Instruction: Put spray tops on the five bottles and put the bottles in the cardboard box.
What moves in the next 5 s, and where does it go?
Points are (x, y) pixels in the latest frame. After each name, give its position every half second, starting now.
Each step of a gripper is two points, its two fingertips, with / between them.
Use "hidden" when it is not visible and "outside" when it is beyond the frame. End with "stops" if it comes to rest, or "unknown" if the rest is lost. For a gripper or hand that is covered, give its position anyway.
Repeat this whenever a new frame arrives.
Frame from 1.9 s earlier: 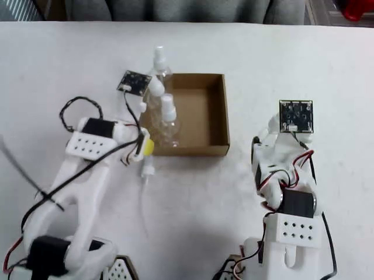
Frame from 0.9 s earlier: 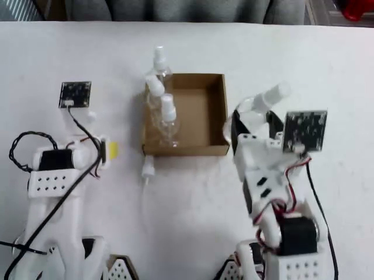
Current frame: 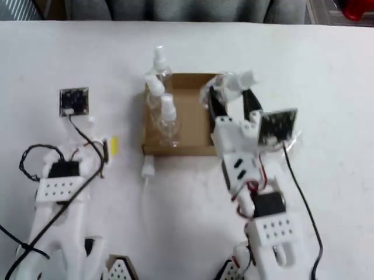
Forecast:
clear bottle with spray top: (227, 88) (214, 72) (217, 75) (215, 75) (213, 75) (210, 75) (210, 75) (209, 75) (210, 76) stops
left gripper: (95, 145)/(117, 142) (95, 141)/(116, 139) (95, 136)/(116, 133) stops
right gripper: (211, 86)/(245, 86) (199, 76)/(227, 75) (205, 76)/(230, 74) (203, 75)/(228, 73) (200, 75)/(226, 72) (198, 75)/(223, 72) (196, 75)/(222, 72) (195, 77)/(222, 71) (196, 78)/(228, 72) (198, 78)/(233, 74) (198, 78)/(234, 75)

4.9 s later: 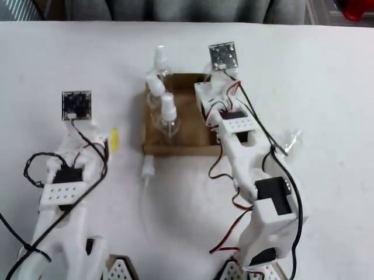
right gripper: (198, 78)/(234, 75) (197, 78)/(233, 75) (194, 79)/(235, 75) (193, 80)/(235, 75) (191, 82)/(233, 76) (205, 96)/(246, 91) (223, 113)/(263, 108) (245, 130)/(283, 127) (279, 143)/(313, 150) (275, 146)/(307, 154) (270, 149)/(301, 158)

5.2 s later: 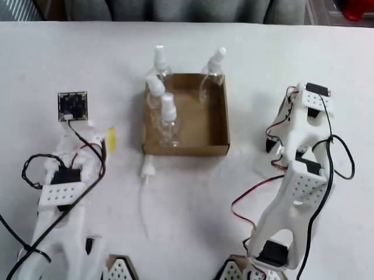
left gripper: (94, 136)/(113, 133) (94, 136)/(113, 133) (94, 137)/(113, 134) (94, 137)/(113, 134) (94, 137)/(113, 134) (94, 136)/(113, 135) (94, 136)/(113, 135) (103, 142)/(121, 142) (124, 156)/(142, 160) (139, 166)/(155, 172) (142, 167)/(159, 174)
right gripper: (268, 150)/(298, 159) (300, 162)/(323, 174) (312, 192)/(331, 205) (315, 189)/(332, 201) (318, 185)/(333, 198) (322, 185)/(337, 198) (324, 182)/(338, 195) (325, 180)/(339, 193) (321, 181)/(336, 194) stops

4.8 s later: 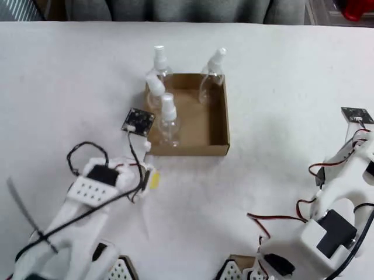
clear plastic bottle: hidden hidden hidden hidden hidden (284, 147) (219, 134) (199, 139) (185, 148) (176, 158) (172, 162)
white spray top with tube: (146, 187) (146, 187) (141, 186) (137, 185) hidden hidden (65, 135) (24, 125) (47, 107) (113, 82) (144, 82)
left gripper: (141, 169)/(158, 176) (144, 166)/(161, 172) (143, 166)/(158, 171) (141, 167)/(152, 171) (113, 157)/(124, 159) (89, 134)/(101, 134) (57, 128)/(79, 125) (16, 114)/(31, 106) (36, 89)/(53, 83) (96, 57)/(120, 58) (127, 56)/(153, 59)
right gripper: (318, 182)/(334, 195) (318, 183)/(334, 195) (316, 185)/(332, 197) (313, 187)/(329, 200) (307, 188)/(325, 199) (271, 157)/(300, 162) (203, 142)/(235, 134) (181, 144)/(215, 132) (168, 151)/(200, 136) (159, 162)/(189, 145) (156, 167)/(184, 148)

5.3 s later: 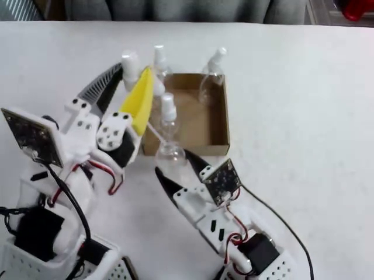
clear plastic bottle: (172, 162) (172, 162) (172, 162) (172, 162) (172, 162) (172, 162) (172, 162) (173, 162) (174, 163) (175, 163) (181, 159)
white spray top with tube: (140, 87) (145, 92) (151, 98) (139, 101) (139, 107) (153, 118) (165, 127) (168, 132) (171, 137) (172, 139) (179, 135)
left gripper: (123, 63)/(149, 66) (130, 68)/(156, 72) (139, 75)/(162, 79) (119, 78)/(147, 82) (120, 85)/(147, 88) (140, 100)/(164, 103) (155, 111)/(180, 117) (160, 115)/(191, 126) (164, 119)/(202, 135) (145, 125)/(187, 141) (122, 133)/(165, 142)
right gripper: (156, 167)/(184, 149) (156, 167)/(184, 149) (156, 167)/(184, 149) (155, 167)/(183, 149) (155, 167)/(183, 149) (155, 167)/(183, 149) (156, 167)/(184, 149) (157, 167)/(186, 148) (159, 166)/(187, 148) (160, 166)/(188, 148) (165, 160)/(194, 145)

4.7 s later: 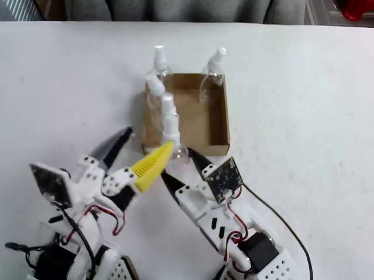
clear plastic bottle: (175, 163) (185, 156) (206, 137) (198, 123) (162, 107) (157, 113) (161, 124) (211, 106) (217, 103) (212, 104) (210, 104)
white spray top with tube: (172, 139) (183, 132) (210, 113) (206, 102) (160, 79) (160, 89) (173, 108) (224, 93) (228, 90) (219, 90) (218, 90)
left gripper: (131, 128)/(174, 142) (116, 136)/(159, 142) (132, 141)/(138, 141) (161, 152)/(164, 153) (163, 152)/(167, 155) (160, 151)/(164, 154) (158, 149)/(162, 152) (116, 156)/(121, 158) (109, 161)/(114, 162) (110, 165)/(116, 167) (110, 165)/(116, 167)
right gripper: (160, 166)/(188, 148) (168, 155)/(199, 143) (190, 132)/(223, 125) (180, 119)/(217, 111) (140, 104)/(175, 90) (136, 112)/(170, 96) (144, 125)/(177, 110) (194, 105)/(227, 100) (202, 101)/(233, 98) (199, 101)/(227, 98) (198, 100)/(226, 97)

